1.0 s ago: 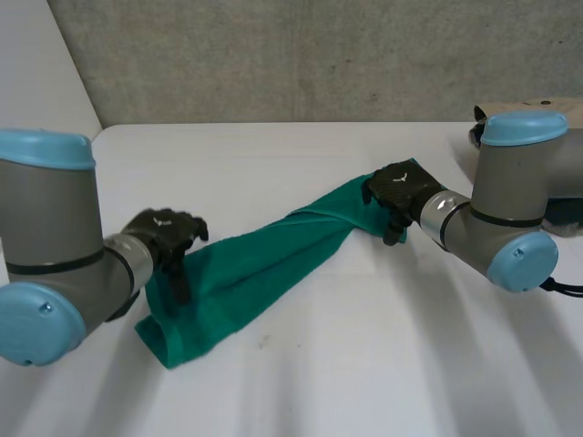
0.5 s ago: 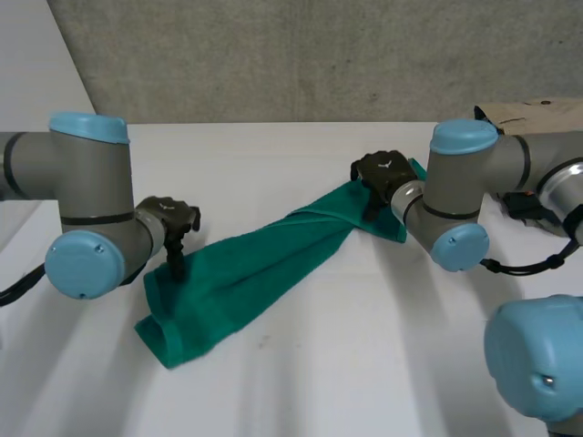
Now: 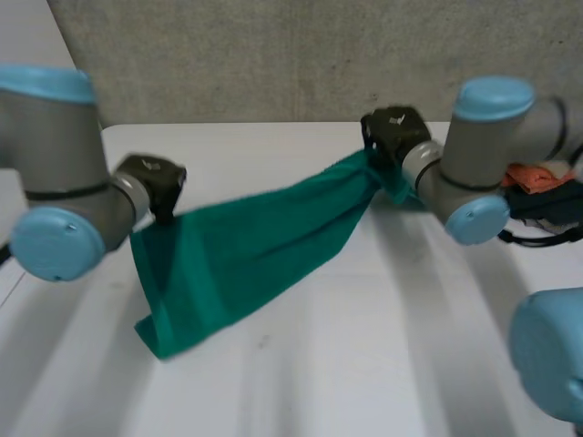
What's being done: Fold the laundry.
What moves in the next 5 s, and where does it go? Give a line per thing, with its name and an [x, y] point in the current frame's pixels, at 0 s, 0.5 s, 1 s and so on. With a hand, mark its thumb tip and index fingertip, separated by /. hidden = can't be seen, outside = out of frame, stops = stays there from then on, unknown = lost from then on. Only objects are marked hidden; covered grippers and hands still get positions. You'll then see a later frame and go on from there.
green towel: [262, 248] [302, 188] [319, 243] [285, 198] [298, 117] [306, 108] [307, 208] [307, 206] [305, 198] [296, 239] [282, 162]
left gloved robot hand: [164, 220]/[173, 209] [150, 242]/[173, 210] [196, 320]/[239, 243] [194, 245]/[208, 196] [142, 145]/[151, 122] [120, 124]/[129, 113] [146, 221]/[159, 202] [130, 187]/[142, 173] [129, 188]/[140, 175] [111, 248]/[131, 233] [111, 245]/[133, 229]
right gloved robot hand: [379, 168]/[370, 155] [408, 79]/[396, 56] [381, 66]/[369, 46] outside outside [440, 100]/[429, 72] [432, 245]/[418, 194] [442, 286]/[425, 249] [445, 249]/[433, 232] [472, 269]/[452, 251] [483, 264]/[463, 245]

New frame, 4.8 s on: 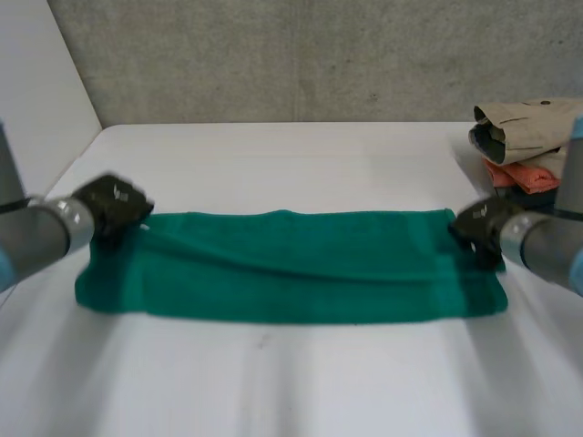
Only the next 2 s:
green towel: [293, 266] [264, 7] [271, 105] [278, 203] [282, 262]
left gloved robot hand: [111, 245]/[133, 229] outside outside outside [90, 276]/[117, 253]

